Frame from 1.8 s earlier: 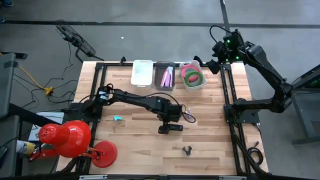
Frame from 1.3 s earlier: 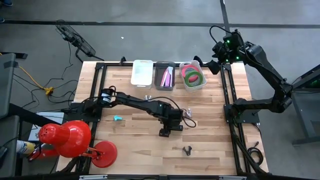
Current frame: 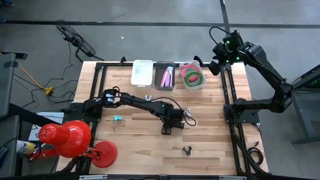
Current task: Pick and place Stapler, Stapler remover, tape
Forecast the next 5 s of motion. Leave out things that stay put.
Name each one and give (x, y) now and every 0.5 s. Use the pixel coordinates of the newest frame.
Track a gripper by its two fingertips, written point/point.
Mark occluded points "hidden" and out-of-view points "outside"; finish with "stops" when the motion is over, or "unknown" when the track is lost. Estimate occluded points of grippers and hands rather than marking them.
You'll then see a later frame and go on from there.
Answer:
black stapler: (175, 125) (174, 115) (175, 104) (174, 93) (170, 85) (165, 79) (160, 73) (161, 75) (159, 74) (159, 76) (158, 78)
robot's left gripper: (171, 121)/(170, 125) (168, 116)/(168, 119) (170, 102)/(170, 106) (169, 91)/(170, 95) (162, 84)/(163, 87) (158, 80)/(160, 82) (157, 72)/(160, 73) (158, 74)/(161, 75) (158, 73)/(161, 74) (156, 77)/(159, 78) (155, 77)/(160, 79)

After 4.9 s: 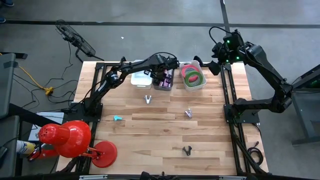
robot's left gripper: (156, 78)/(159, 79) (154, 77)/(161, 79) (155, 71)/(160, 75) (152, 66)/(157, 72) (151, 64)/(156, 70) (154, 70)/(159, 76) (165, 77)/(169, 84) (172, 84)/(175, 90) (173, 87)/(176, 93) (164, 83)/(167, 90) (154, 83)/(157, 89)
robot's right gripper: (206, 65)/(211, 57) (206, 65)/(211, 57) (206, 65)/(212, 58) (206, 71)/(213, 67) (205, 76)/(211, 73) (195, 81)/(202, 77) (193, 86)/(200, 81) (193, 87)/(199, 83) stops

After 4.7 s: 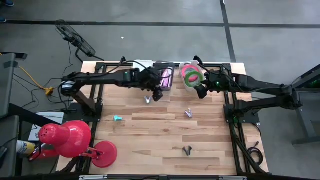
purple staple remover: (189, 113) (189, 113) (189, 113) hidden hidden hidden hidden hidden hidden (179, 69) (178, 68)
robot's left gripper: (160, 84)/(164, 90) (151, 82)/(155, 88) (149, 81)/(153, 87) (150, 82)/(153, 89) (149, 83)/(152, 90) (149, 83)/(152, 89) (149, 82)/(152, 88) (152, 78)/(155, 84) (154, 70)/(159, 76) (162, 71)/(166, 76) (169, 72)/(172, 77)
robot's right gripper: (194, 88)/(200, 83) (191, 94)/(197, 89) (187, 105)/(195, 101) (187, 116)/(194, 111) (184, 117)/(191, 112) (186, 116)/(189, 114) (186, 110)/(188, 108) (181, 90)/(182, 88) (176, 77)/(177, 75) (177, 72)/(177, 70) (175, 70)/(175, 68)

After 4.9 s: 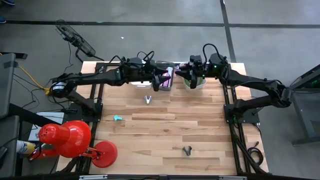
purple staple remover: (178, 69) (176, 67) (174, 67) (172, 67) (170, 68) (170, 68) (170, 69) (169, 69) hidden hidden hidden
robot's left gripper: (168, 71)/(171, 77) (171, 71)/(173, 76) (171, 70)/(173, 76) (171, 70)/(173, 76) (171, 71)/(173, 77) (172, 73)/(172, 75) (171, 73)/(172, 75) (170, 72)/(171, 74) (161, 67)/(163, 68) (142, 72)/(144, 72) (141, 76)/(143, 76)
robot's right gripper: (175, 71)/(175, 69) (173, 70)/(173, 68) (171, 70)/(171, 68) (168, 72)/(168, 70) (168, 71)/(168, 69) (168, 71)/(168, 69) (168, 72)/(168, 70) (168, 73)/(167, 68) (175, 62)/(175, 57) (179, 60)/(180, 56) (179, 61)/(180, 57)

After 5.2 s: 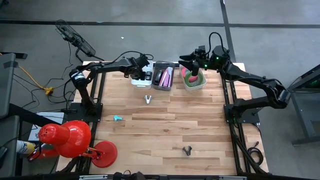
robot's left gripper: (141, 78)/(143, 78) (140, 79)/(143, 80) (140, 78)/(144, 79) (140, 79)/(144, 80) (144, 76)/(148, 78) (147, 64)/(151, 67) (149, 64)/(152, 67) (151, 65)/(154, 69) (151, 66)/(154, 69) (151, 68)/(154, 72) (152, 69)/(154, 73)
robot's right gripper: (179, 61)/(180, 57) (179, 61)/(179, 57) (178, 62)/(179, 58) (178, 63)/(179, 59) (178, 67)/(179, 64) (181, 83)/(184, 80) (188, 103)/(193, 101) (192, 129)/(198, 127) (192, 148)/(198, 145) (186, 154)/(193, 151) (183, 154)/(190, 152)

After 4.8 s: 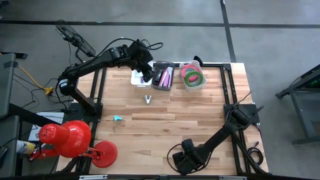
robot's left gripper: (152, 69)/(154, 72) (152, 69)/(154, 73) (152, 69)/(154, 73) (152, 69)/(154, 73) (154, 69)/(156, 72) (166, 63)/(168, 67) (176, 67)/(175, 73) (177, 58)/(178, 64) (176, 55)/(178, 61) (177, 56)/(179, 63) (178, 57)/(179, 63)
robot's right gripper: (183, 155)/(190, 153) (182, 149)/(189, 147) (183, 149)/(188, 147) (186, 146)/(189, 145) (185, 116)/(187, 114) (188, 75)/(190, 73) (180, 57)/(182, 55) (175, 52)/(176, 50) (175, 55)/(176, 52) (175, 57)/(175, 55) (171, 58)/(171, 55)

